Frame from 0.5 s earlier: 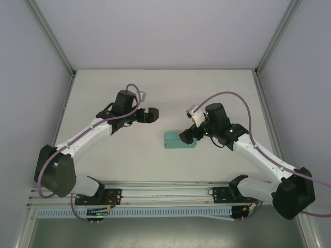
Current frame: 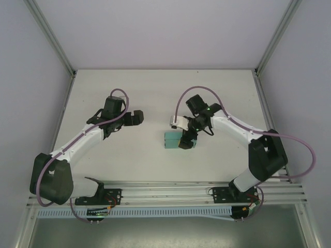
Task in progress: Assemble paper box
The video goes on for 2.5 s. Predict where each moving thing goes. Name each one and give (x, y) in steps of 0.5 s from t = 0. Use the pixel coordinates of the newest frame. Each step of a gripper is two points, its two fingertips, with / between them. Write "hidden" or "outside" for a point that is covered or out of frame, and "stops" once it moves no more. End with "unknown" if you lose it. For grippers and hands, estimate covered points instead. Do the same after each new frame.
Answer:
teal paper box: (180, 140) (180, 137) (178, 131) (173, 122) (171, 119) (170, 120)
robot's left gripper: (123, 115)/(140, 114) (119, 116)/(136, 114) (118, 116)/(135, 115) (115, 118)/(133, 117) (116, 117)/(134, 116) (100, 111)/(119, 108)
robot's right gripper: (178, 144)/(179, 127) (178, 144)/(178, 132) (179, 129)/(179, 123) (171, 116)/(171, 109) (167, 132)/(169, 114) (199, 108)/(217, 99)

